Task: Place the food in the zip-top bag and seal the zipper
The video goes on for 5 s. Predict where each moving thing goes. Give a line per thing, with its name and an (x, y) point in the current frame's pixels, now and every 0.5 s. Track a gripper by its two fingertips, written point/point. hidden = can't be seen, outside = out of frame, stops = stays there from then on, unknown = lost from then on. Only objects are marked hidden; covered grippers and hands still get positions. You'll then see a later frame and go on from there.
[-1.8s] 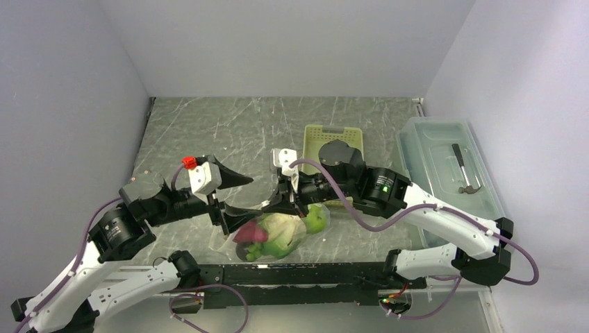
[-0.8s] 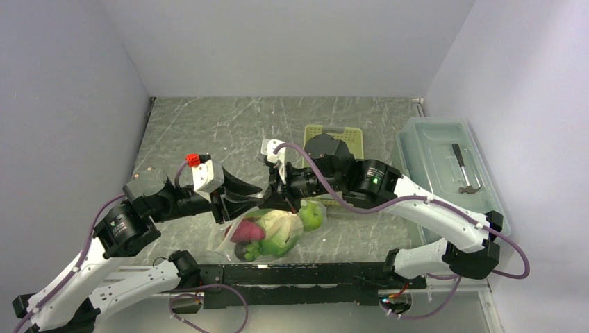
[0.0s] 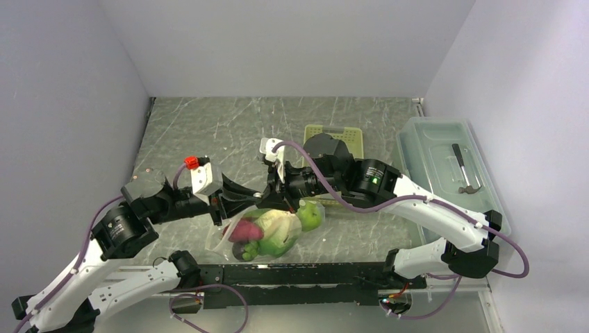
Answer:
clear zip-top bag of toy food: (272, 229) (271, 223) (289, 210) (301, 198) (302, 184) (302, 183) (310, 175) (300, 190) (293, 201) (285, 212) (279, 216)
robot's left gripper: (262, 195)/(262, 197) (260, 193)/(261, 195) (260, 193)/(261, 195) (256, 195)/(257, 198) (247, 201)/(248, 203) (244, 200)/(245, 203) (236, 185)/(250, 208) (229, 169)/(248, 197) (243, 167)/(258, 200) (258, 176)/(267, 211) (262, 184)/(270, 216)
robot's right gripper: (257, 203)/(257, 203) (261, 196)/(261, 196) (278, 179)/(278, 179) (302, 160)/(303, 160) (323, 142)/(323, 142) (324, 142)/(324, 142) (319, 141)/(319, 141) (306, 158)/(306, 158) (296, 173)/(296, 172) (277, 186)/(277, 186) (273, 187)/(273, 187)

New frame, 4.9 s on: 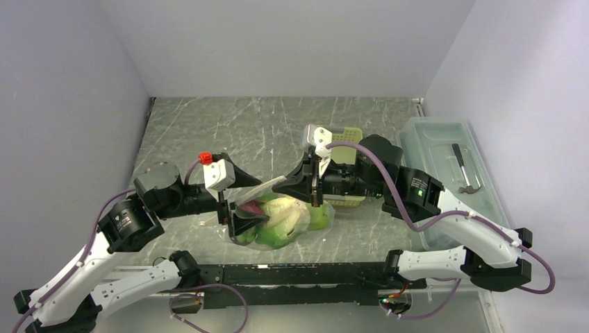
clear zip-top bag of toy food: (279, 216) (280, 211) (270, 197) (259, 183) (251, 170) (243, 158) (239, 152) (242, 158) (244, 165) stops
robot's left gripper: (262, 183)/(270, 216) (268, 200)/(269, 200) (270, 194)/(270, 194) (261, 173)/(261, 173) (253, 146)/(253, 146) (234, 129)/(234, 129) (256, 146)/(256, 146) (260, 167)/(267, 173) (261, 166)/(283, 179) (256, 143)/(282, 154) (218, 138)/(244, 139)
robot's right gripper: (273, 187)/(273, 186) (273, 187)/(273, 187) (280, 182)/(282, 175) (308, 169)/(325, 150) (311, 181)/(328, 163) (313, 188)/(330, 171) (316, 189)/(333, 172) (314, 190)/(332, 172) (314, 187)/(335, 168) (323, 173)/(352, 157) (339, 146)/(370, 138)

